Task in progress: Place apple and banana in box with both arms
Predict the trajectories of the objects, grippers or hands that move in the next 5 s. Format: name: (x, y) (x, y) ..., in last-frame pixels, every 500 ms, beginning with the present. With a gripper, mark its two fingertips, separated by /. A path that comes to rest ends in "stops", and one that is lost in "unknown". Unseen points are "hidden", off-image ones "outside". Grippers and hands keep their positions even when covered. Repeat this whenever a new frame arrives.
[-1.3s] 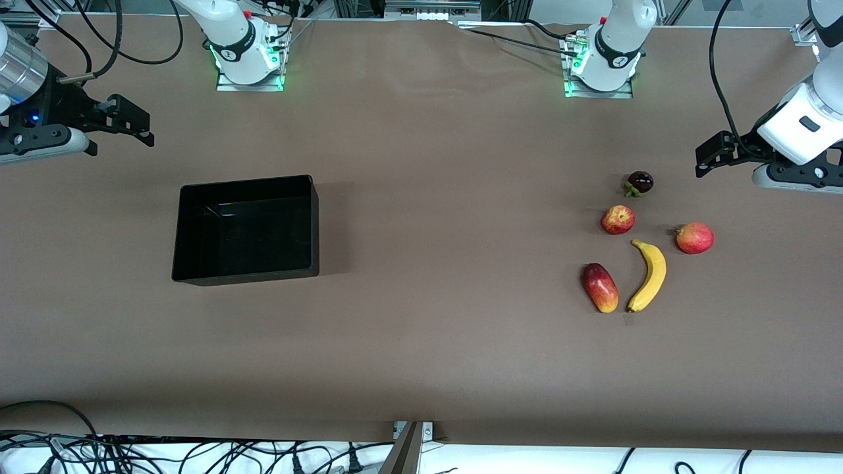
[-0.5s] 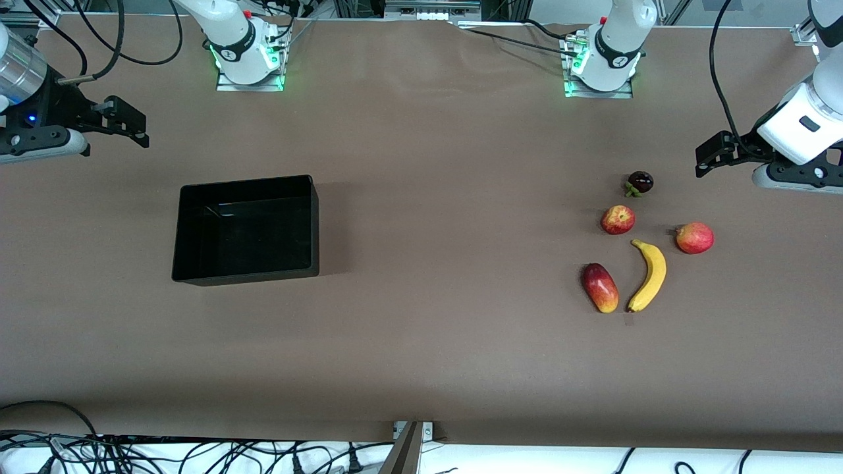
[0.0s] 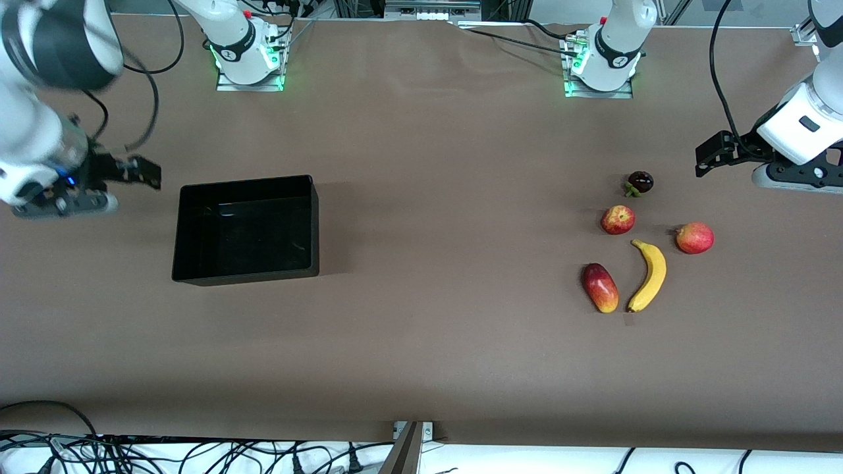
black box: (246, 230) (246, 230) (246, 230) (248, 231) (281, 240) (315, 250) (415, 243) (479, 242) (490, 240) stops
red apple: (619, 220) (619, 220) (619, 220) (619, 220) (619, 220) (619, 220) (619, 220) (619, 220) (620, 221) (625, 221) (561, 215)
robot's left gripper: (698, 174)/(751, 178) (697, 173)/(750, 178) (694, 172)/(747, 177) (694, 171)/(746, 175) (682, 163)/(732, 168) (647, 201)/(689, 205) (615, 216)/(651, 220) (604, 220)/(637, 223) (606, 222)/(630, 225) (618, 218)/(646, 222) (546, 208)/(573, 212)
robot's right gripper: (108, 191)/(156, 187) (136, 222)/(177, 221) (156, 223)/(191, 223) (173, 219)/(192, 220) (186, 224)/(188, 224) (240, 237)/(242, 236) (355, 218)/(357, 218) (417, 220)/(419, 220) (425, 220)/(426, 220) (413, 223)/(438, 223) (321, 233)/(363, 231)

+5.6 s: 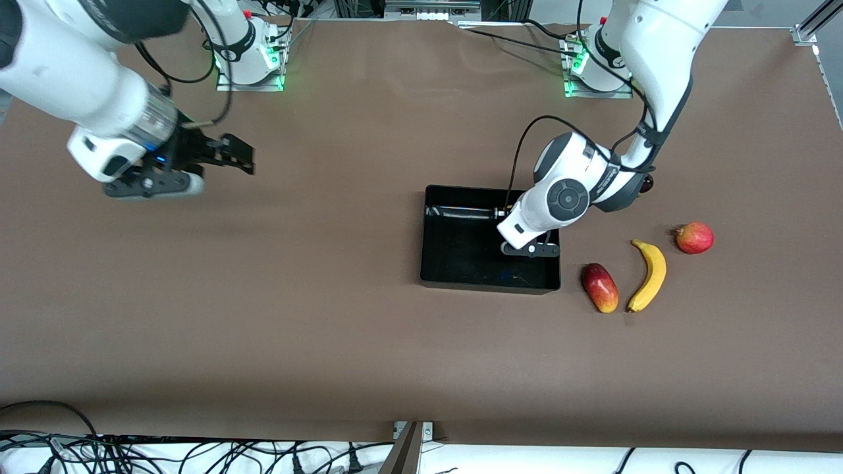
yellow banana: (651, 275) (651, 275) (651, 275) (651, 275) (654, 277) (640, 260) (559, 240) (469, 227) (466, 236) stops
robot's left gripper: (499, 219)/(524, 220) (495, 220)/(528, 221) (583, 246)/(622, 252) (640, 282)/(673, 302) (645, 288)/(659, 299) (634, 273)/(645, 281) (534, 239)/(548, 245) (467, 236)/(480, 240) (465, 237)/(481, 242) (506, 245)/(548, 252) (608, 206)/(660, 209)
robot's right gripper: (205, 175)/(252, 171) (131, 167)/(179, 159) (113, 167)/(161, 159) (102, 159)/(152, 156) (96, 158)/(147, 156) stops

